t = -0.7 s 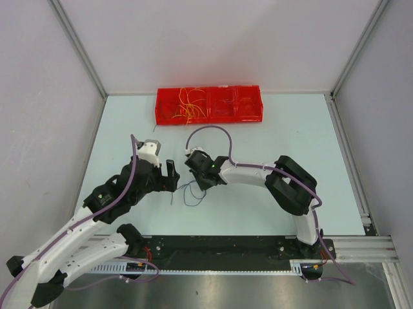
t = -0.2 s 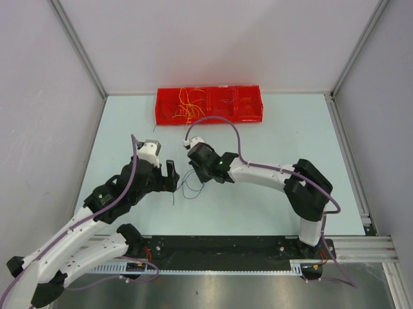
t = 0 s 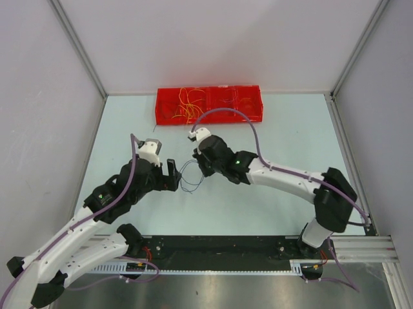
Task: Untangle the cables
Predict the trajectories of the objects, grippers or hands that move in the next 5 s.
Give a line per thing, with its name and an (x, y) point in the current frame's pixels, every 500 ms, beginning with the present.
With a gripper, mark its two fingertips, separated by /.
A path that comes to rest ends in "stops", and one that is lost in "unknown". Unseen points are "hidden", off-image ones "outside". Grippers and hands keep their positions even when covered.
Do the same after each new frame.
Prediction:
thin blue cable: (191, 176) (192, 176) (192, 172) (187, 153) (176, 120) (168, 88) (169, 89) (170, 103) (170, 108) stops
robot's left gripper: (158, 171)/(180, 174) (175, 159)/(194, 165) (192, 159)/(192, 159) (183, 142)/(183, 142) (160, 99)/(160, 99) (154, 72)/(154, 72) (164, 81)/(164, 81) (153, 85)/(167, 74) (143, 102)/(157, 89) (140, 143)/(157, 132) (135, 161)/(156, 155)
robot's right gripper: (201, 165)/(201, 165) (202, 161)/(202, 161) (200, 163)/(200, 163) (206, 154)/(219, 146) (212, 162)/(225, 157) (214, 167)/(226, 162) (217, 171)/(230, 166) (218, 171)/(230, 166) (208, 127)/(218, 139) (195, 131)/(203, 147) (194, 141)/(207, 150)

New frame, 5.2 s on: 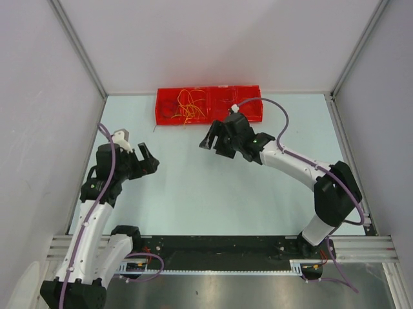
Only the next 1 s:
robot's right gripper: (201, 145)/(216, 151) (215, 144)/(231, 146) (239, 116)/(260, 118)

